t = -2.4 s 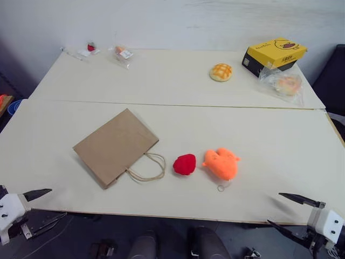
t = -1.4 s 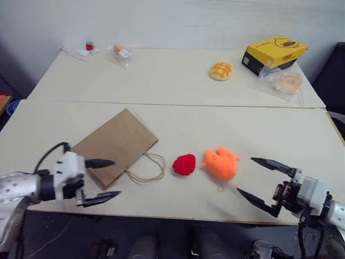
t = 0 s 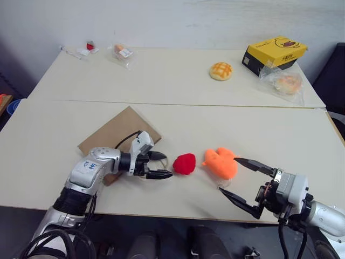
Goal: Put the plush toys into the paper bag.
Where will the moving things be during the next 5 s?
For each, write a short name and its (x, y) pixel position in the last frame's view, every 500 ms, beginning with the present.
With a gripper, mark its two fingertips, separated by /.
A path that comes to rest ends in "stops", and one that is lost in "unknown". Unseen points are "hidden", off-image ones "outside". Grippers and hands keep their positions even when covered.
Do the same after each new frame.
brown paper bag: (119, 145) (122, 143) (121, 143) (122, 141) (124, 138) (134, 132) (140, 123) (141, 121) (146, 120) (144, 124) (144, 124)
orange plush toy: (221, 163) (221, 163) (221, 163) (221, 163) (221, 163) (218, 162) (217, 161) (212, 160) (211, 158) (215, 157) (214, 156)
left gripper: (167, 157)/(173, 174) (170, 157)/(177, 175) (167, 157)/(173, 176) (164, 153)/(168, 166) (161, 148)/(163, 154) (167, 133)/(167, 135) (169, 118)/(169, 121) (163, 113)/(164, 116) (168, 80)/(168, 83) (174, 79)/(174, 82) (159, 81)/(160, 84)
right gripper: (233, 158)/(218, 187) (237, 162)/(222, 190) (241, 165)/(225, 192) (243, 157)/(226, 185) (244, 147)/(226, 176) (222, 122)/(208, 149) (172, 116)/(160, 140) (149, 115)/(147, 121) (154, 121)/(149, 125) (148, 126)/(143, 131) (151, 127)/(147, 132)

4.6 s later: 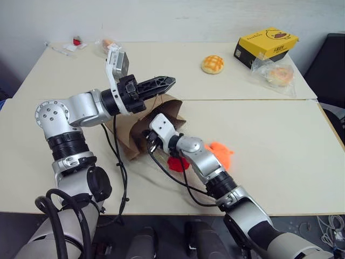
brown paper bag: (144, 125) (145, 124) (145, 125) (144, 126) (140, 125) (136, 124) (133, 123) (132, 122) (132, 121) stops
orange plush toy: (216, 157) (214, 156) (214, 156) (214, 157) (214, 157) (213, 157) (209, 156) (187, 147) (166, 138) (140, 133) (135, 119)
left gripper: (175, 79)/(176, 81) (155, 85)/(156, 87) (141, 96)/(142, 99) (143, 93)/(143, 95) (146, 96)/(147, 99) (150, 99)/(150, 102) (152, 102)/(152, 105) (153, 100)/(153, 102) (154, 97)/(154, 100) (155, 97)/(156, 99) (161, 96)/(161, 98)
right gripper: (147, 127)/(142, 133) (152, 127)/(147, 132) (154, 127)/(150, 132) (162, 131)/(157, 137) (207, 146)/(195, 157) (251, 160)/(233, 177) (257, 157)/(238, 177) (219, 146)/(205, 161) (181, 136)/(173, 146) (147, 131)/(141, 137) (137, 112)/(133, 120)

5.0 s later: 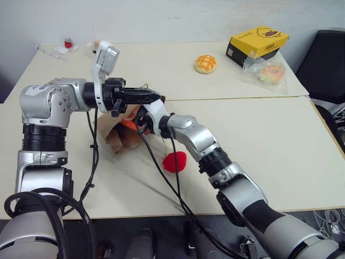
brown paper bag: (130, 120) (128, 120) (137, 121) (144, 122) (143, 126) (142, 126) (142, 124) (140, 123) (137, 122) (132, 123) (128, 128)
orange plush toy: (135, 119) (136, 120) (140, 123) (143, 125) (143, 127) (142, 127) (142, 126) (140, 125) (141, 123) (136, 126) (133, 133)
red plush toy: (175, 162) (172, 162) (176, 163) (181, 162) (183, 162) (180, 161) (175, 156) (149, 124) (156, 114) (148, 115) (151, 126)
left gripper: (161, 96)/(161, 98) (162, 91)/(162, 93) (159, 93)/(160, 95) (150, 98)/(150, 100) (155, 98)/(155, 100) (157, 97)/(157, 99) (160, 92)/(160, 94) (160, 87)/(160, 89) (159, 85)/(159, 87) (161, 87)/(162, 89) (159, 85)/(159, 87)
right gripper: (137, 112)/(133, 120) (141, 107)/(128, 123) (167, 123)/(156, 146) (271, 161)/(254, 181) (207, 146)/(196, 169) (182, 152)/(174, 171) (177, 153)/(174, 160) (151, 121)/(147, 128) (159, 112)/(154, 119) (151, 112)/(145, 119) (140, 113)/(142, 131)

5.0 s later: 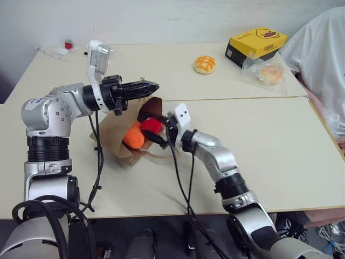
brown paper bag: (128, 128) (137, 129) (137, 129) (137, 129) (136, 129) (134, 129) (142, 123) (167, 110) (190, 98) (187, 99) (190, 103)
orange plush toy: (133, 133) (139, 133) (139, 133) (139, 133) (137, 133) (135, 133) (144, 129) (169, 119) (192, 107) (190, 107) (192, 108)
red plush toy: (151, 126) (154, 125) (154, 125) (154, 125) (153, 125) (151, 125) (159, 119) (176, 103) (190, 90) (185, 92) (185, 96)
left gripper: (159, 85)/(159, 87) (159, 90)/(160, 92) (158, 89)/(158, 92) (157, 88)/(157, 90) (156, 87)/(156, 89) (156, 86)/(156, 89) (157, 85)/(157, 87) (156, 75)/(157, 77) (152, 63)/(153, 65) (146, 78)/(149, 80) (142, 70)/(151, 76)
right gripper: (140, 113)/(142, 131) (192, 148)/(183, 153) (175, 156)/(170, 158) (184, 138)/(181, 140) (180, 143)/(181, 150) (169, 147)/(175, 159) (177, 130)/(180, 135) (200, 89)/(201, 92) (209, 56)/(209, 59) (193, 74)/(193, 76) (205, 77)/(203, 79)

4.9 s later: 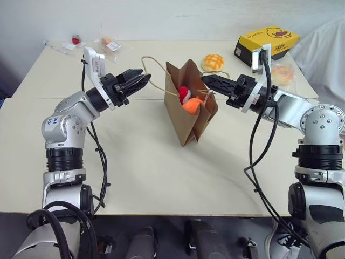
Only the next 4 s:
brown paper bag: (189, 103) (191, 103) (188, 103) (184, 102) (180, 101) (177, 100) (174, 101) (189, 137) (187, 134)
orange plush toy: (192, 108) (193, 108) (190, 109) (184, 109) (180, 107) (175, 106) (168, 107) (179, 139) (174, 136)
red plush toy: (184, 96) (185, 96) (183, 96) (182, 95) (179, 95) (177, 94) (181, 96) (208, 138) (199, 135)
left gripper: (143, 70)/(151, 75) (139, 77)/(154, 88) (147, 104)/(161, 121) (160, 110)/(175, 123) (161, 112)/(172, 120) (162, 113)/(168, 117) (153, 108)/(156, 111) (156, 132)/(159, 135) (150, 132)/(153, 135)
right gripper: (202, 77)/(201, 79) (215, 84)/(213, 87) (221, 118)/(217, 125) (195, 126)/(194, 129) (185, 127)/(183, 130) (174, 129)/(172, 132) (185, 135)/(183, 137) (266, 163)/(265, 165) (268, 163)/(267, 165)

